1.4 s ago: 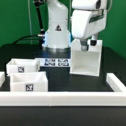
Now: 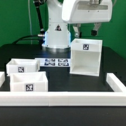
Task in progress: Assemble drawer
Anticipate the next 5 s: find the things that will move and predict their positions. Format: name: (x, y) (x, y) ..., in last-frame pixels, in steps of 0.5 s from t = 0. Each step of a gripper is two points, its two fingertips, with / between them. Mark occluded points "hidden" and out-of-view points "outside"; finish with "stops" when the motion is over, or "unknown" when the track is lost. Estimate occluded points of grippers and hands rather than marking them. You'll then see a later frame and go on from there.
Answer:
white drawer cabinet: (86, 57) (86, 57) (86, 57) (86, 57) (86, 57) (86, 57) (86, 57) (85, 57) (84, 57) (83, 57) (85, 62)
gripper: (79, 37)/(93, 35) (80, 36)/(99, 37) (84, 37)/(102, 38) (91, 40)/(109, 41) (91, 44)/(108, 45) (91, 44)/(108, 45) (91, 44)/(108, 45) (96, 45)/(103, 45) (99, 45)/(100, 45) (98, 45)/(99, 45) (100, 49)/(101, 49)

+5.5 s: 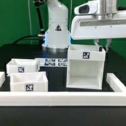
white drawer cabinet: (86, 67) (86, 68) (84, 67) (83, 68) (85, 68) (89, 67) (93, 68) (99, 72) (101, 73) stops
gripper: (102, 52)/(103, 52) (102, 53)/(103, 53) (102, 53)/(103, 53) (100, 53)/(101, 53) (102, 54)/(103, 54) (100, 54)/(100, 54) (103, 56)/(103, 56) (109, 59)/(110, 59) (111, 61)/(112, 61) (104, 57)/(115, 59) (94, 42)/(111, 41)

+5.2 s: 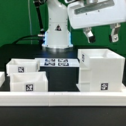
gripper: (94, 42)/(112, 41) (77, 43)/(99, 42) (71, 44)/(94, 42) (45, 48)/(68, 46) (42, 53)/(64, 51) (29, 64)/(51, 62) (28, 74)/(50, 72) (28, 77)/(49, 74) (31, 84)/(51, 81) (35, 84)/(47, 83) (41, 83)/(42, 83)

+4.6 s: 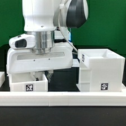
white drawer with knob: (28, 84) (27, 83) (27, 82) (28, 80) (32, 80) (37, 82) (44, 82) (52, 83) (60, 83) (64, 84) (68, 84)
gripper: (36, 84)/(46, 83) (41, 83)/(42, 83) (39, 80)/(40, 80) (38, 79)/(39, 79) (39, 78)/(40, 78) (38, 78)/(38, 78) (39, 78)/(39, 78) (51, 79)/(51, 79) (54, 80)/(54, 79) (59, 80)/(59, 80) (61, 81)/(61, 80)

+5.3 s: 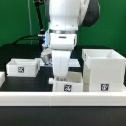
white drawer with knob: (67, 84) (67, 84) (72, 85) (73, 85) stops
gripper: (61, 81)/(62, 80) (61, 81)/(61, 81) (64, 81)/(64, 81) (65, 81)/(65, 81) (64, 81)/(64, 80) (64, 81)/(64, 81) stops

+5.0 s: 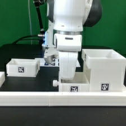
white drawer with knob: (73, 85) (74, 85) (74, 85) (76, 85) (76, 85) (76, 86) (76, 86) (76, 86) (76, 86) (76, 86) (78, 86)
gripper: (64, 82)/(64, 81) (64, 82)/(64, 81) (64, 82)/(64, 81) (67, 82)/(67, 82) (67, 82)/(67, 82) (67, 82)/(66, 75) (59, 74)/(59, 67) (48, 78)/(49, 70) (43, 86)/(44, 77) (55, 88)/(55, 79) (60, 89)/(57, 79)

